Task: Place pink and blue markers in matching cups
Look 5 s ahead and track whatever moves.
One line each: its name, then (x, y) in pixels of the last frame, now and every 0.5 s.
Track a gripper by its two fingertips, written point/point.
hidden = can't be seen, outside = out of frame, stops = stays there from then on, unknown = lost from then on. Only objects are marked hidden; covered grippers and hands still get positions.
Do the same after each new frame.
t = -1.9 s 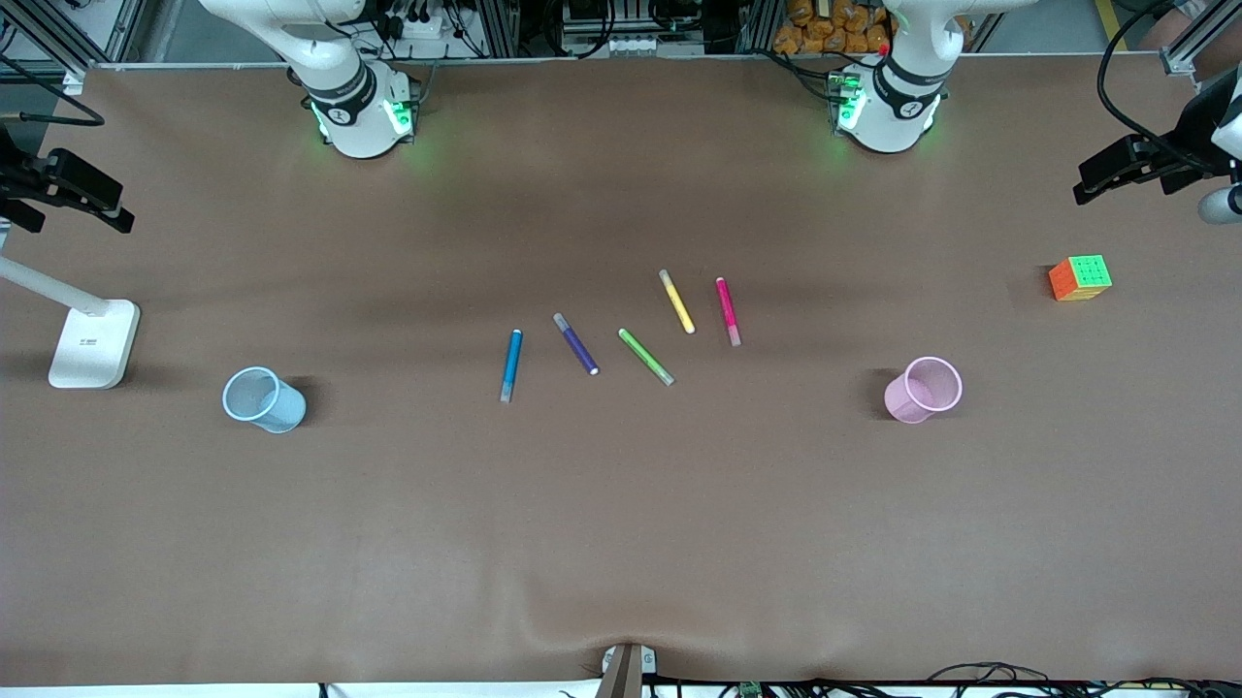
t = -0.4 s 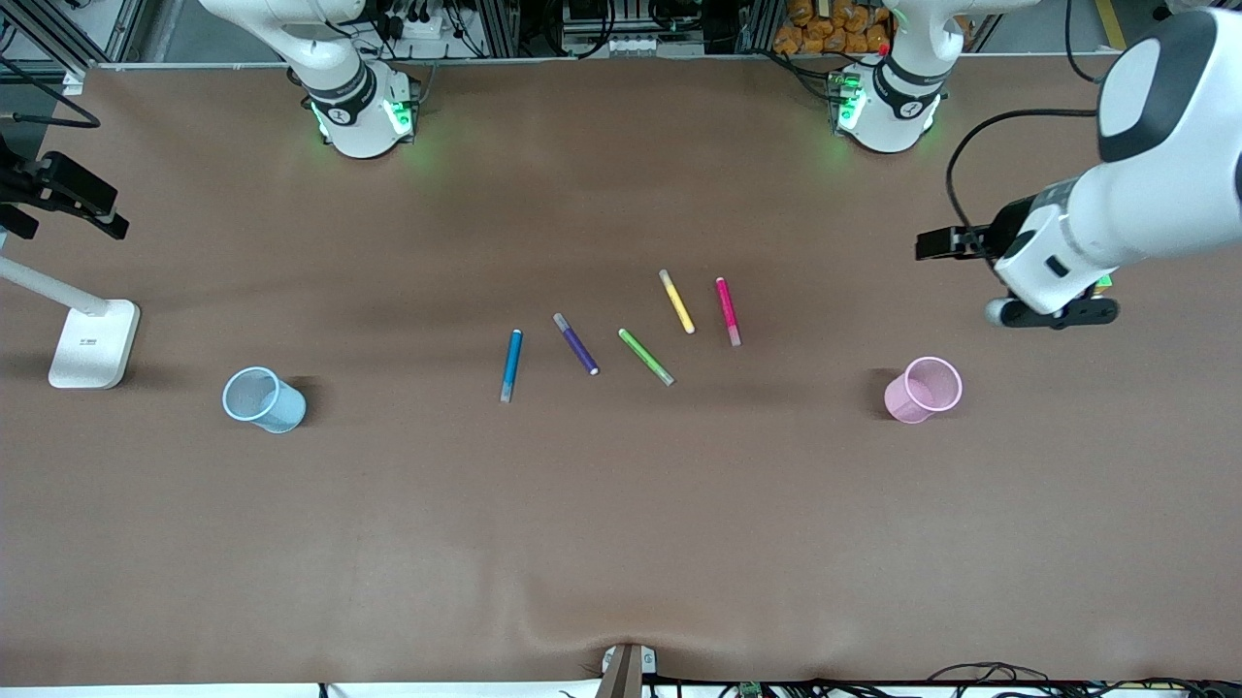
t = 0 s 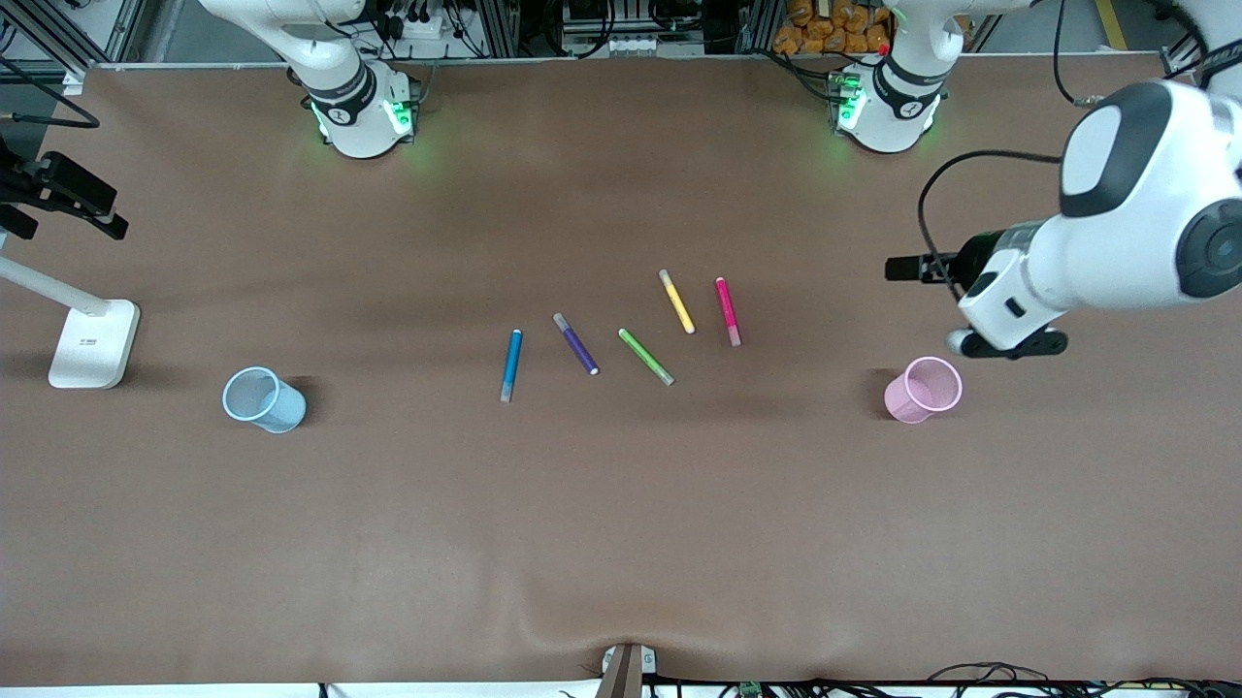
robot's left gripper: (890, 274)/(952, 272) (825, 304)/(886, 301) (798, 316)/(858, 314) (782, 318)/(841, 317) (759, 331)/(817, 327) (732, 337)/(787, 331) (722, 337)/(776, 329) stops

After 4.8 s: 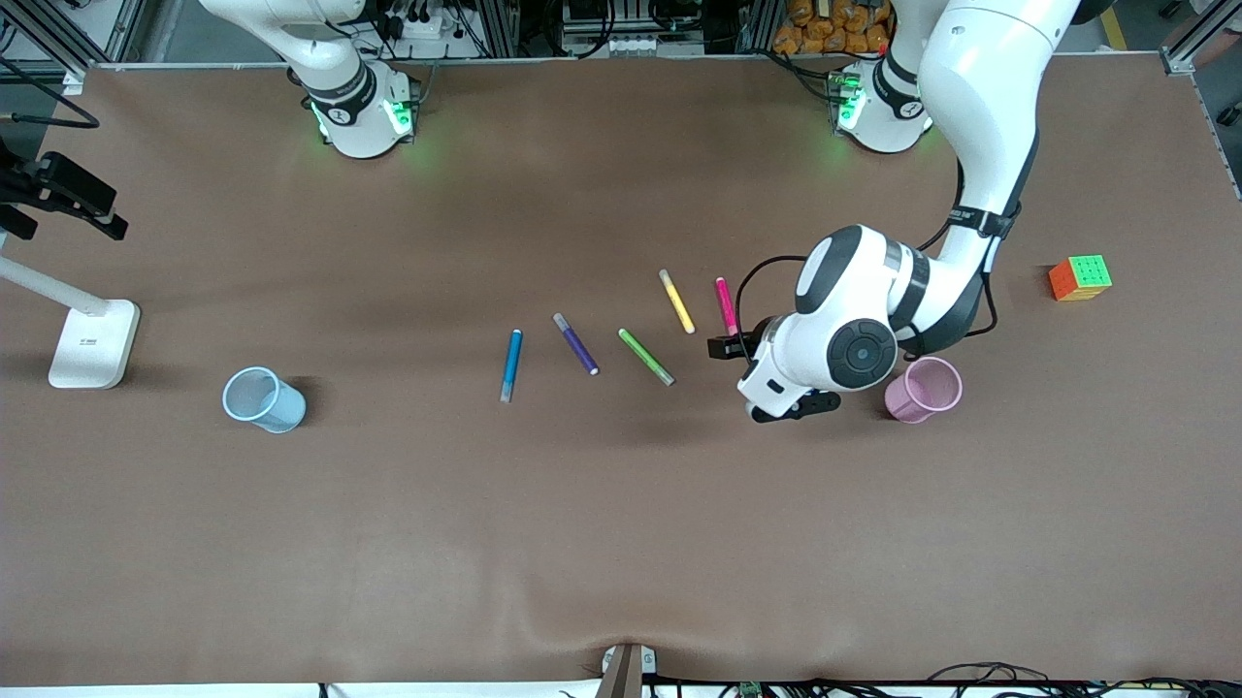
pink marker: (728, 310) (728, 310) (728, 310) (728, 310) (728, 310) (740, 314) (803, 332) (857, 332) (909, 324) (945, 311) (952, 308)
robot's left gripper: (721, 345)/(775, 336) (714, 330)/(764, 323) (715, 329)/(750, 324) (720, 330)/(745, 326) (720, 331)/(742, 327) (732, 335)/(740, 333) (817, 360)/(827, 357) (861, 372)/(871, 367) (947, 344)/(958, 338) (976, 343)/(988, 337) (957, 335)/(969, 330)
robot's right gripper: (38, 233)/(122, 233) (112, 263)/(198, 253) (212, 307)/(288, 291) (280, 342)/(344, 322) (312, 336)/(375, 312) (328, 332)/(391, 306) (350, 336)/(411, 310) (397, 353)/(457, 332) (448, 371)/(506, 356) (482, 380)/(537, 364) (458, 386)/(512, 376)

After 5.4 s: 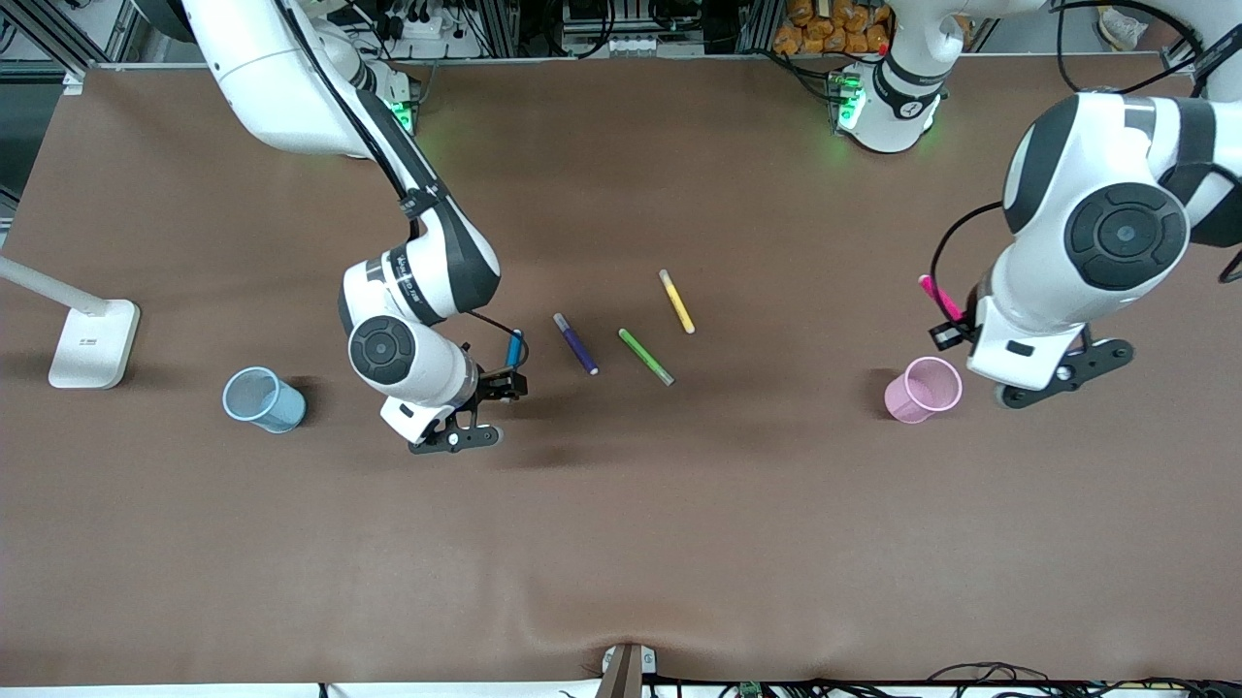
pink marker: (945, 304) (977, 312) (978, 335) hidden hidden hidden hidden hidden hidden (939, 392) (939, 392)
blue marker: (510, 364) (510, 364) (510, 364) (510, 364) (499, 368) (485, 373) (464, 376) (383, 381) (280, 388) (261, 389) (249, 387)
robot's left gripper: (965, 334)/(977, 329) (1003, 338)/(1014, 331) (1011, 356)/(1020, 346) (992, 386)/(998, 376) (975, 398)/(980, 387) (978, 400)/(983, 390) (969, 400)/(974, 390) (959, 407)/(969, 385) (955, 421)/(988, 369) (994, 405)/(1045, 357) (1015, 376)/(1084, 342)
robot's right gripper: (461, 402)/(514, 395) (477, 390)/(528, 392) (483, 381)/(532, 382) (486, 380)/(534, 381) (502, 385)/(513, 385) (493, 393)/(502, 392) (462, 406)/(472, 403) (397, 415)/(407, 410) (292, 411)/(303, 405) (261, 393)/(270, 385) (243, 393)/(250, 383)

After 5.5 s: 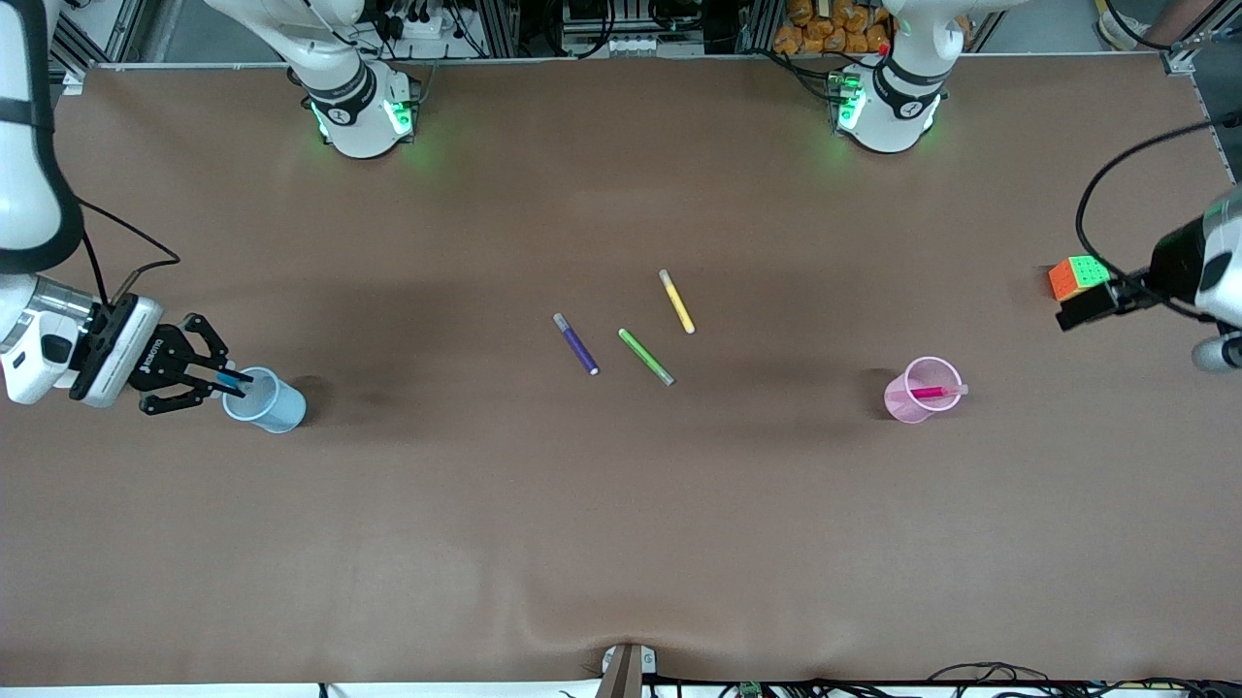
blue marker: (237, 386) (244, 389) (246, 392) (244, 394) (242, 395) (240, 396) (240, 396) (246, 396) (253, 396) stops
robot's left gripper: (1067, 324)/(1141, 302) (1062, 294)/(1141, 277) (1066, 272)/(1148, 260) (1060, 250)/(1143, 239) (1047, 234)/(1131, 225) (1048, 234)/(1132, 225) (1047, 235)/(1130, 226) (1056, 225)/(1138, 214) stops
robot's right gripper: (245, 393)/(251, 382) (258, 390)/(261, 378) (253, 396)/(256, 385) (249, 400)/(252, 389) (239, 404)/(241, 393) (241, 402)/(244, 391) (241, 400)/(244, 389) (252, 398)/(253, 387) (256, 403)/(259, 381) (239, 423)/(249, 366) (204, 433)/(220, 370)

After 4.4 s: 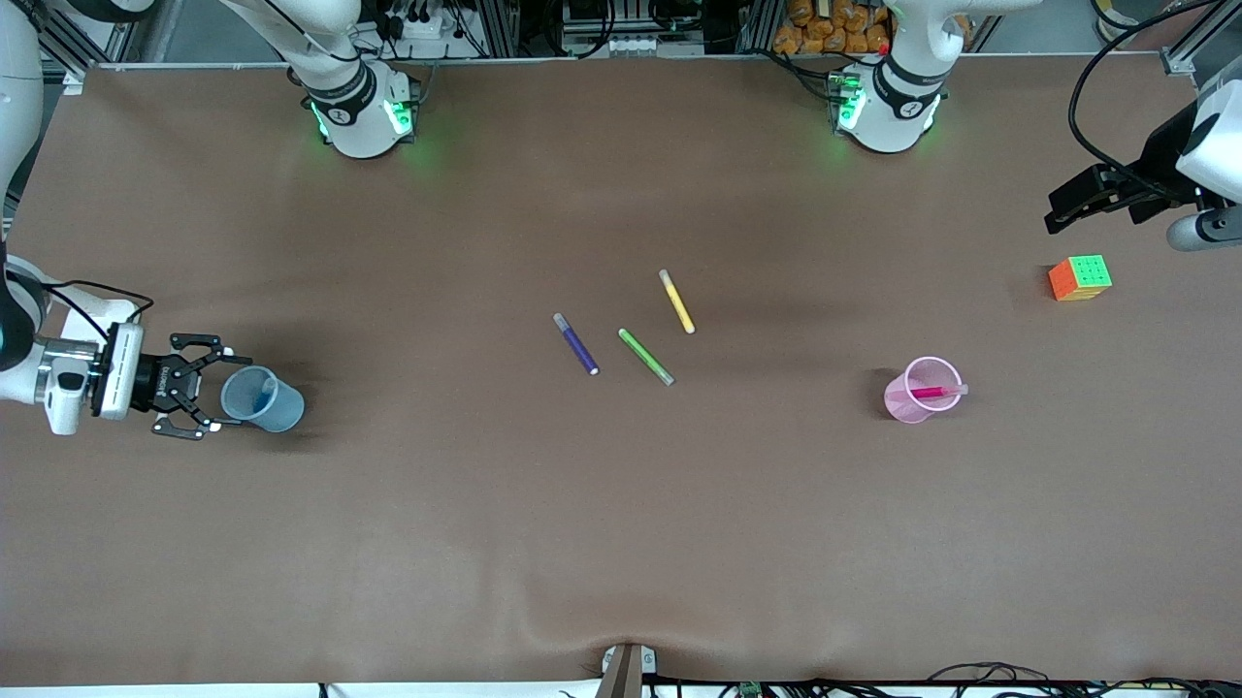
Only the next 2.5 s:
robot's right gripper: (242, 422)/(251, 365) (207, 434)/(222, 372) (173, 412)/(203, 346) (147, 373)/(194, 313) (92, 342)/(156, 293) (70, 280)/(147, 258)

